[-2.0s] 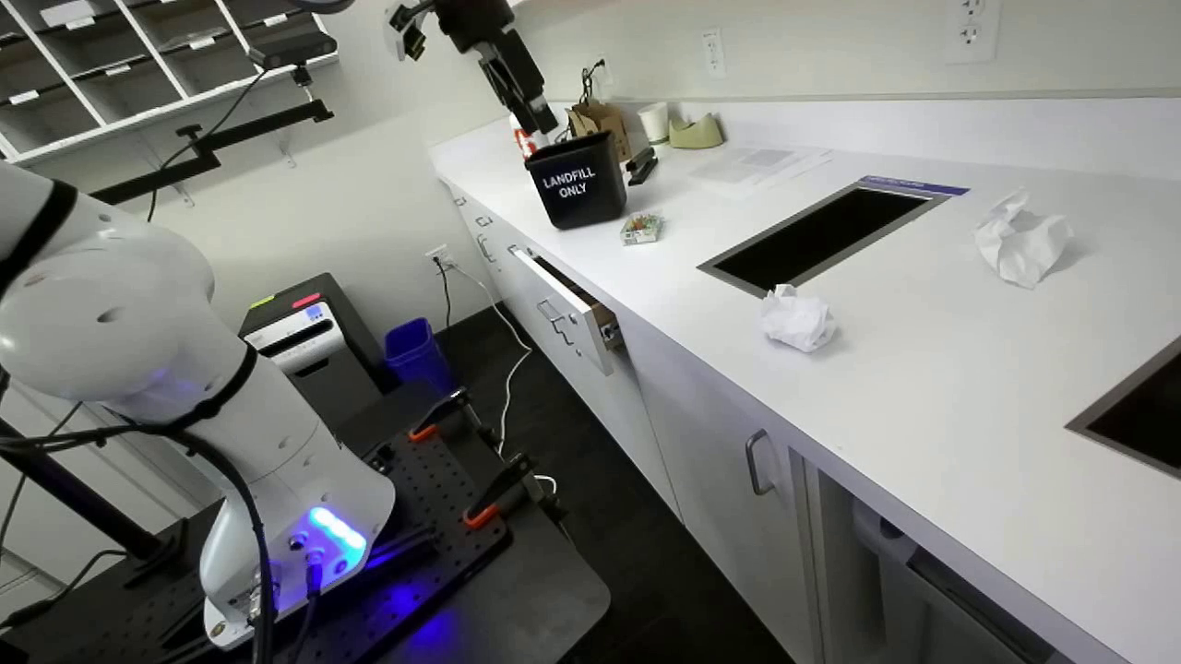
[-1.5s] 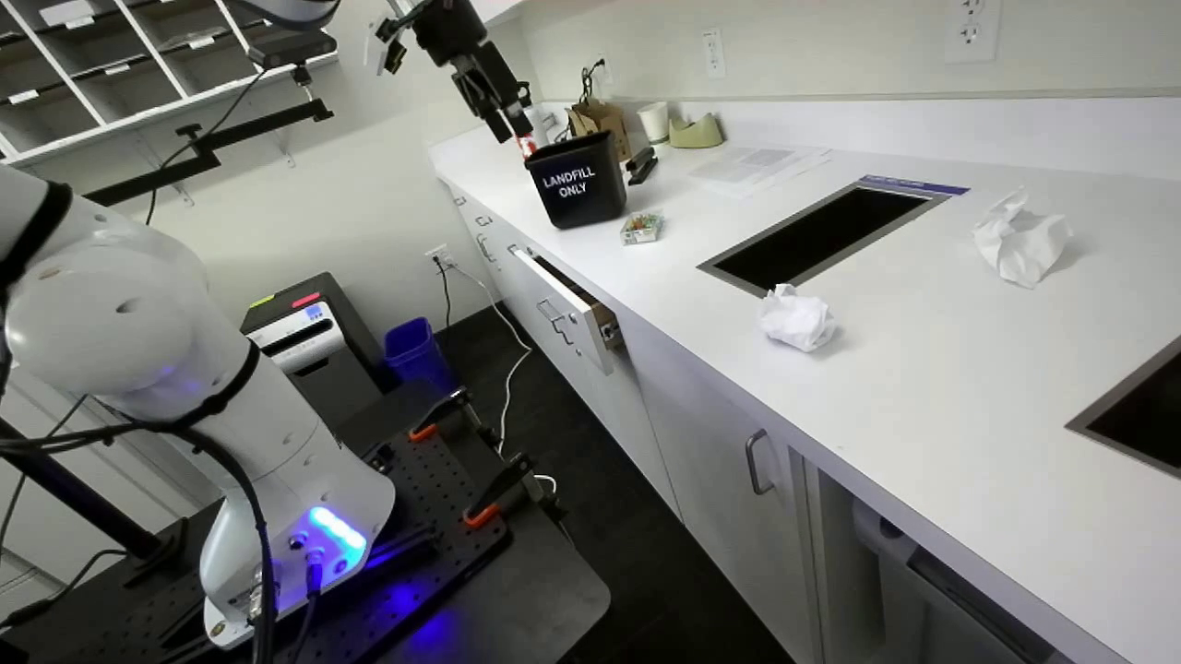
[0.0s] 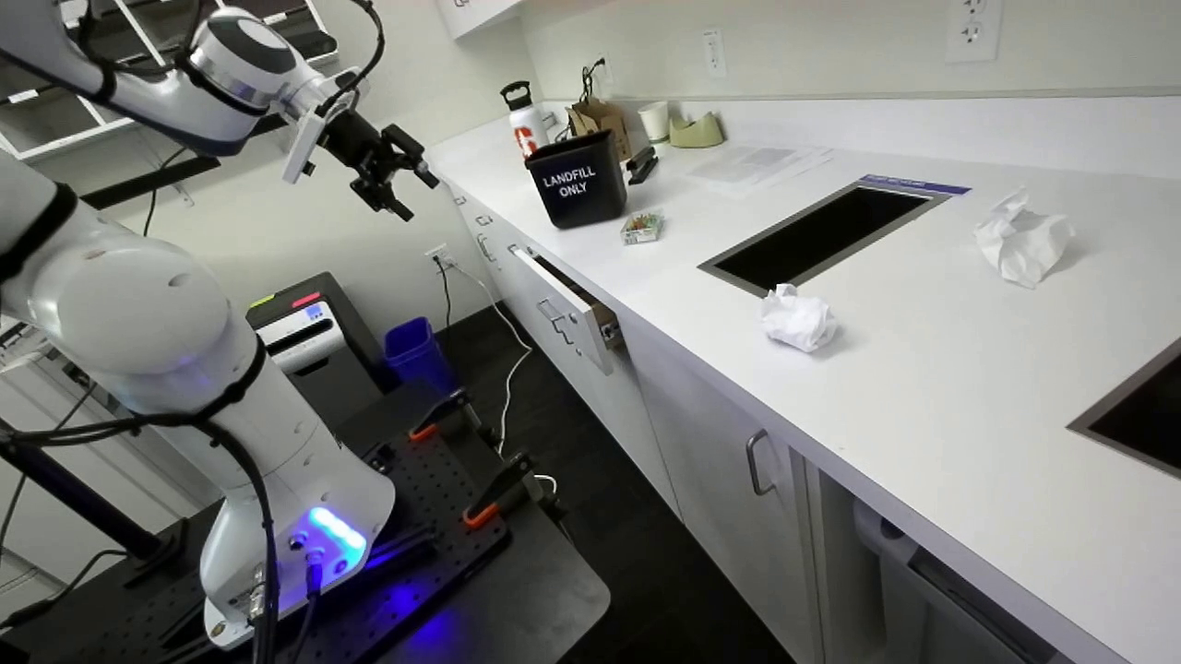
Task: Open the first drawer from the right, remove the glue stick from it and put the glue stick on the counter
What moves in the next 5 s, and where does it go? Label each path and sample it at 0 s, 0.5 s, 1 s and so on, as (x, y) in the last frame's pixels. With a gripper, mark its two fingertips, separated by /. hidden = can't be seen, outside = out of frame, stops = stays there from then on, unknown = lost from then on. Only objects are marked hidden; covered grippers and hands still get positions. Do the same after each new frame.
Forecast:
gripper: (436, 187)/(412, 216) (441, 210)/(424, 250) (459, 260)/(445, 297) (461, 270)/(446, 306) (469, 282)/(463, 319) (488, 313)/(492, 342) (495, 313)/(500, 341) (503, 301)/(514, 329) (520, 295)/(532, 324) (534, 297)/(547, 327) (540, 293)/(553, 322)

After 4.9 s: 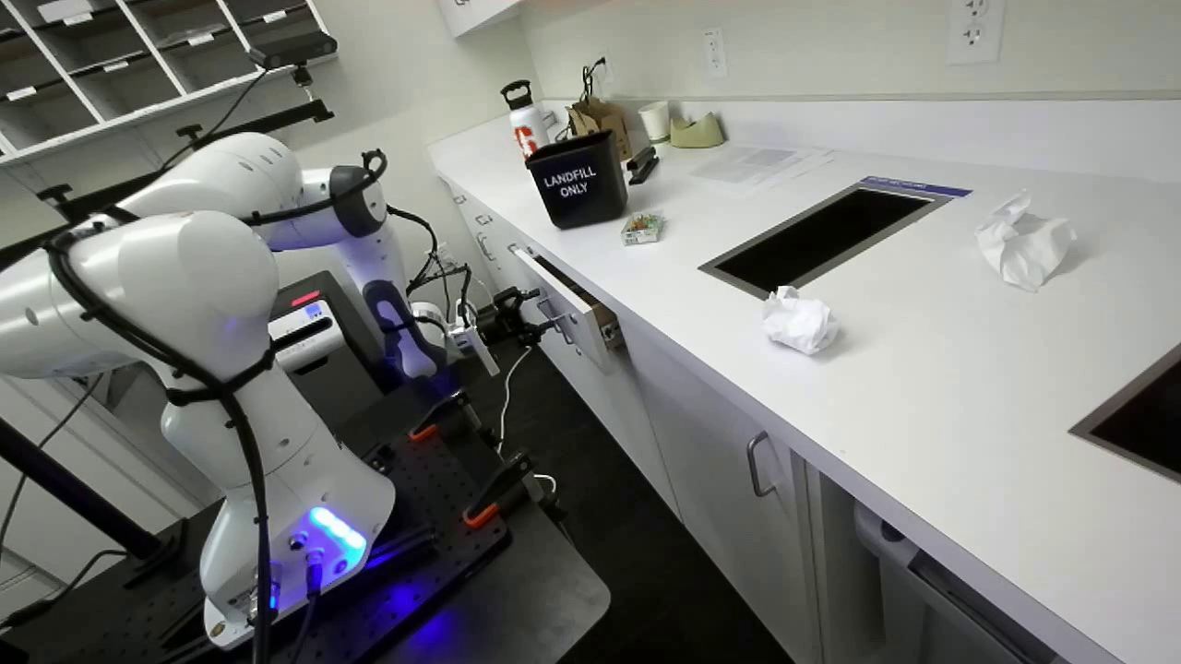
white-fronted wooden drawer: (613, 288) (614, 288) (618, 286) (590, 301) (559, 318) (540, 328) stops
orange and white glue stick: hidden hidden hidden hidden (521, 316) (499, 328) stops
gripper: (539, 294)/(552, 323) (546, 297)/(555, 315) (551, 300)/(552, 303) (528, 312)/(530, 315) (480, 336)/(482, 339) (459, 347)/(461, 350) (444, 338)/(452, 353) (434, 308)/(438, 338) (440, 280)/(433, 310) (440, 280)/(432, 308) (461, 257)/(437, 275)

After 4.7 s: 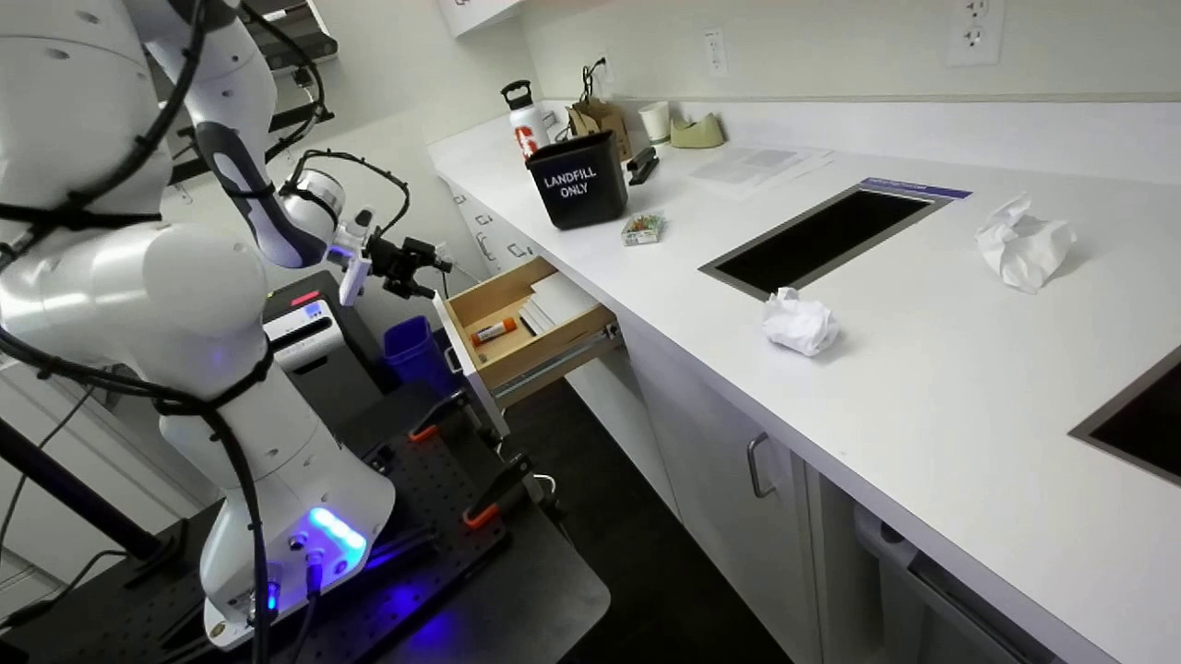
gripper: (448, 270)/(433, 295) (470, 263)/(444, 276) (467, 268)/(442, 280) (467, 268)/(442, 280) (468, 268)/(443, 281) (473, 283)/(451, 287) (484, 301)/(467, 295) (492, 318)/(480, 308) (502, 327)/(493, 315) (508, 332)/(503, 322) (506, 329)/(504, 324)

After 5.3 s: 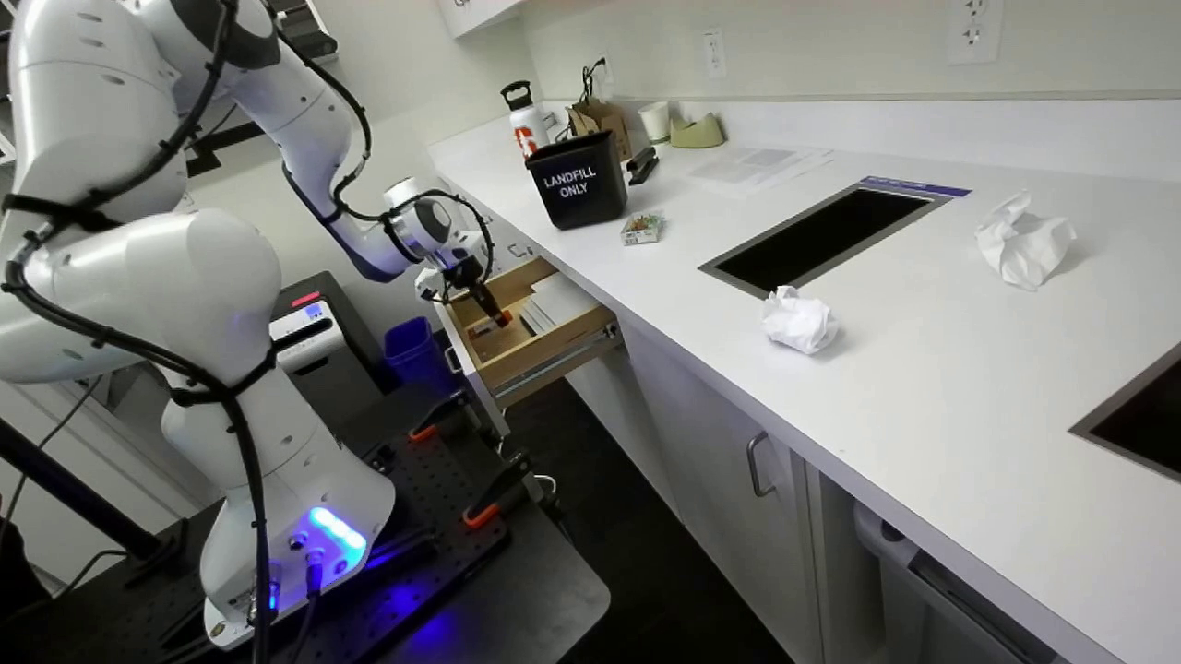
orange and white glue stick: (489, 325) (510, 306) (531, 286) (551, 260) (563, 205) (568, 165) (568, 151) (568, 151) (570, 155) (576, 180) (587, 199)
gripper: (504, 323)/(502, 319) (503, 285)/(501, 283) (518, 291)/(518, 287) (561, 264)/(563, 259) (576, 202)/(583, 195) (570, 157)/(578, 149) (571, 141)/(579, 135) (571, 141)/(579, 136) (571, 142)/(579, 136) (576, 170)/(583, 163) (589, 197)/(595, 190)

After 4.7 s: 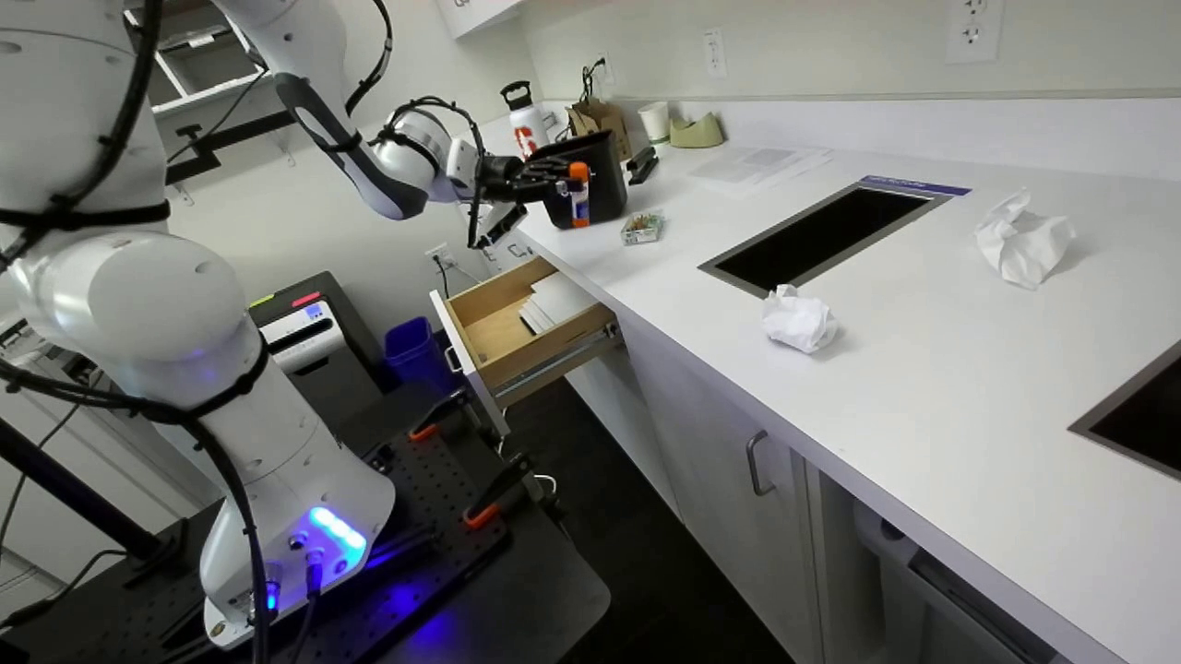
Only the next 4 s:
orange and white glue stick: (579, 195) (593, 202) (605, 218) (614, 230) (617, 235) (626, 249) (632, 260) stops
gripper: (582, 188)/(588, 181) (596, 194)/(601, 187) (609, 209)/(613, 203) (619, 222)/(623, 216) (618, 227)/(623, 219) (606, 230)/(617, 213) (591, 216)/(603, 198) (553, 177)/(575, 158) (526, 135)/(551, 117)

